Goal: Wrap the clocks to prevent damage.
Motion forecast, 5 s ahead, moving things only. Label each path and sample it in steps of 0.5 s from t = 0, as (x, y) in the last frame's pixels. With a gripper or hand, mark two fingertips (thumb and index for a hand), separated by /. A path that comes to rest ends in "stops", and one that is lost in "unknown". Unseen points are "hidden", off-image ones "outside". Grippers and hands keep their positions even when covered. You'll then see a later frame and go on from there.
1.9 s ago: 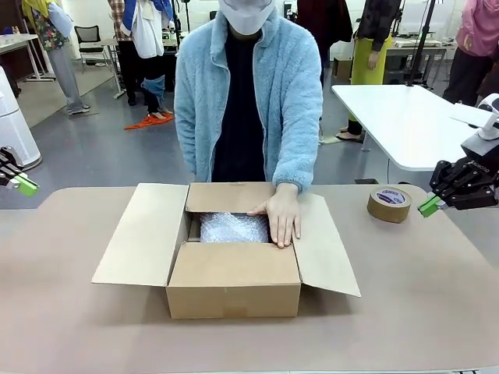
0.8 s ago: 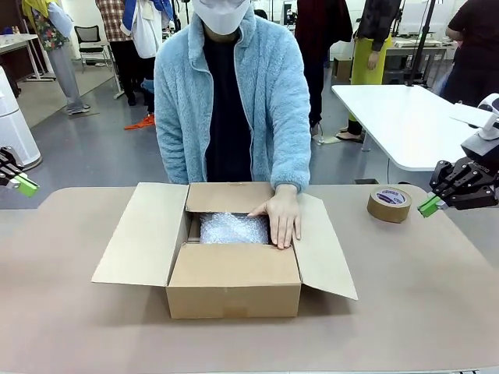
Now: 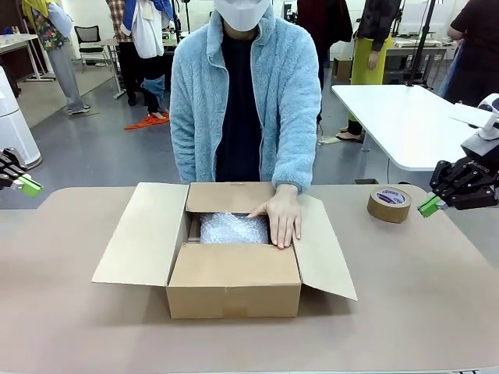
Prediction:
hand on the right: (249, 217)/(275, 243) (249, 217)/(275, 244) (249, 217)/(274, 244) (249, 218)/(274, 244) (249, 218)/(274, 245) (249, 218)/(274, 245) (249, 219)/(274, 245) (249, 220)/(274, 245) (249, 221)/(274, 245) (254, 208)/(271, 232) (261, 189)/(267, 212)
robot's left gripper: (38, 193)/(39, 193) (73, 222)/(73, 222) (91, 239)/(91, 239) (88, 235)/(88, 235) (114, 242)/(114, 242) (132, 231)/(132, 230) (140, 218)/(140, 218) (160, 209)/(160, 209) (186, 213)/(186, 213) (194, 217)/(194, 217) (193, 216)/(193, 216)

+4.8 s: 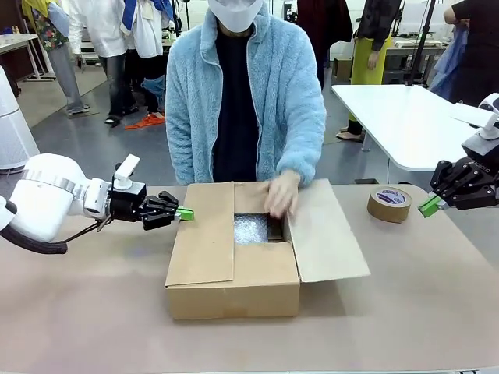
robot's right gripper: (422, 212)/(422, 213) (422, 212)/(422, 213) (422, 212)/(422, 213) (422, 212)/(422, 213) (416, 211)/(417, 211) (395, 211)/(395, 211) (368, 227)/(368, 227) (356, 230)/(356, 230) (357, 230)/(357, 230) (342, 223)/(342, 224) (324, 213)/(324, 213)

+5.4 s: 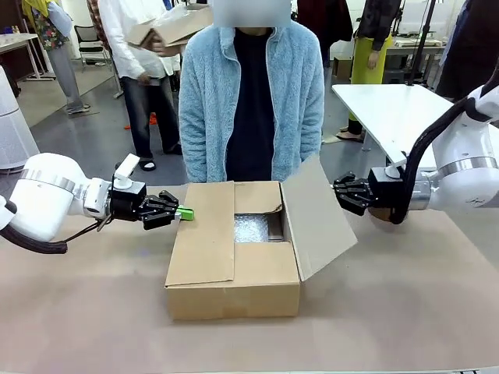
brown tape roll: (389, 204) (389, 204) (389, 204) (389, 204) (341, 175) (280, 142) (263, 147) (251, 167) (239, 187) (231, 200) (230, 203)
hand on the left: outside outside outside outside outside (254, 132)/(257, 139) (256, 145)/(260, 149) (247, 199)/(248, 204) (237, 253)/(236, 260) (233, 286)/(231, 295) (237, 288)/(234, 299)
hand on the right: outside outside (319, 188)/(328, 196) (370, 191)/(384, 196) (335, 163)/(345, 172) (284, 133)/(287, 140) (268, 137)/(271, 145) (253, 154)/(261, 164) (238, 172)/(252, 183) (229, 184)/(246, 197) (229, 189)/(245, 202)
robot's right gripper: (317, 194)/(317, 195) (288, 207)/(288, 208) (276, 208)/(276, 208) stops

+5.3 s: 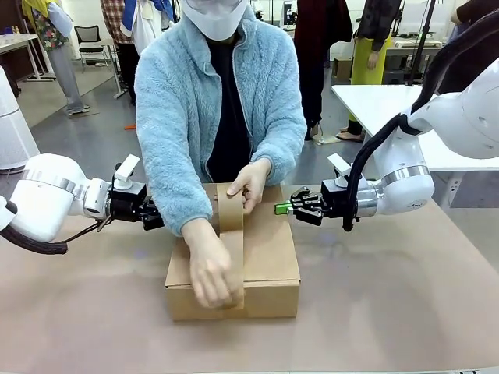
brown tape roll: (230, 205) (230, 206) (227, 176) (229, 169) (231, 162) (231, 165) (233, 178) (247, 181) (308, 192) (370, 204) (370, 207)
hand on the left: (239, 288)/(236, 301) (260, 277)/(239, 303) (261, 275)/(239, 304) (261, 275)/(239, 304) (262, 274)/(239, 304) (262, 273)/(240, 305) (260, 257)/(246, 291) (253, 196)/(250, 216) (237, 182)/(240, 194) (221, 168)/(229, 171) (197, 181)/(197, 188)
hand on the right: (228, 192)/(245, 205) (224, 180)/(242, 200) (227, 156)/(237, 172) (229, 150)/(239, 164) (231, 144)/(241, 157) (232, 153)/(241, 162) (235, 172)/(243, 177) (246, 173)/(255, 179) (301, 180)/(313, 184) (356, 186)/(370, 189) (316, 182)/(326, 189)
robot's left gripper: (193, 216)/(193, 216) (193, 216)/(193, 216) (193, 216)/(193, 216) (193, 216)/(193, 216) (193, 216)/(193, 216) (193, 216)/(193, 216) (193, 216)/(193, 216) (193, 216)/(193, 216) (193, 216)/(193, 216) (193, 216)/(193, 216) (183, 201)/(183, 201)
robot's right gripper: (275, 209)/(275, 209) (275, 209)/(275, 209) (275, 209)/(275, 209) (275, 209)/(275, 209) (275, 209)/(275, 209) (275, 209)/(275, 209) (275, 209)/(275, 209) (275, 209)/(275, 209) (275, 209)/(275, 209) (275, 209)/(275, 209) (281, 196)/(282, 197)

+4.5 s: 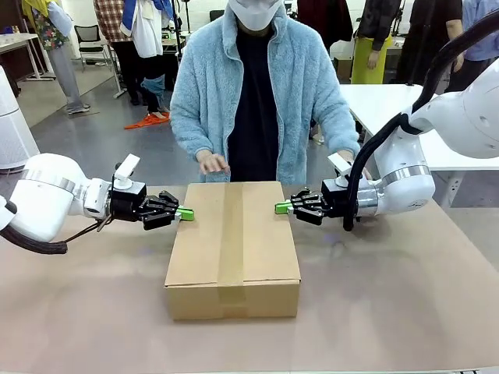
cardboard box: (233, 250) (233, 250) (233, 250) (233, 250) (233, 250) (233, 250) (232, 239) (235, 191) (309, 150) (348, 126) (384, 115)
hand on the left: (221, 168)/(229, 171) (197, 181)/(197, 188) (191, 185)/(187, 194) (196, 183)/(191, 194) (196, 185)/(190, 199) (187, 191)/(183, 210) (189, 178)/(183, 200) (210, 146)/(200, 166) (256, 127)/(261, 153) (310, 104)/(321, 136) (346, 96)/(367, 129)
hand on the right: (356, 186)/(370, 189) (316, 182)/(326, 189) (295, 178)/(304, 186) (287, 174)/(297, 183) (282, 175)/(292, 188) (283, 183)/(291, 206) (276, 178)/(287, 200) (279, 146)/(286, 168) (316, 118)/(327, 132) outside outside
robot's left gripper: (193, 216)/(193, 216) (183, 201)/(183, 201) (136, 176)/(137, 176) (122, 165)/(122, 165) (117, 173)/(127, 163) (113, 170)/(126, 158) (111, 170)/(125, 156) (110, 171)/(125, 157) (110, 171)/(125, 157) (110, 171)/(125, 157) (110, 161)/(125, 146)
robot's right gripper: (275, 209)/(275, 209) (281, 196)/(282, 197) (320, 171)/(320, 172) (331, 170)/(331, 170) (332, 162)/(333, 178) (334, 158)/(335, 181) (334, 158)/(336, 182) (334, 158)/(336, 182) (334, 158)/(336, 182) (334, 158)/(336, 182) (342, 147)/(343, 170)

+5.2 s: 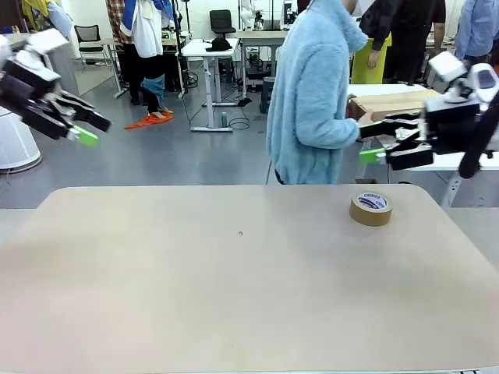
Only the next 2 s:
cardboard box: (398, 115) (416, 118) (434, 122) stops
hand on the left: (355, 96)/(382, 129) (384, 106)/(403, 134) (414, 117)/(424, 139) stops
robot's left gripper: (94, 141)/(108, 127) (44, 115)/(60, 104) stops
robot's right gripper: (362, 133)/(361, 156) (402, 129)/(405, 150) stops

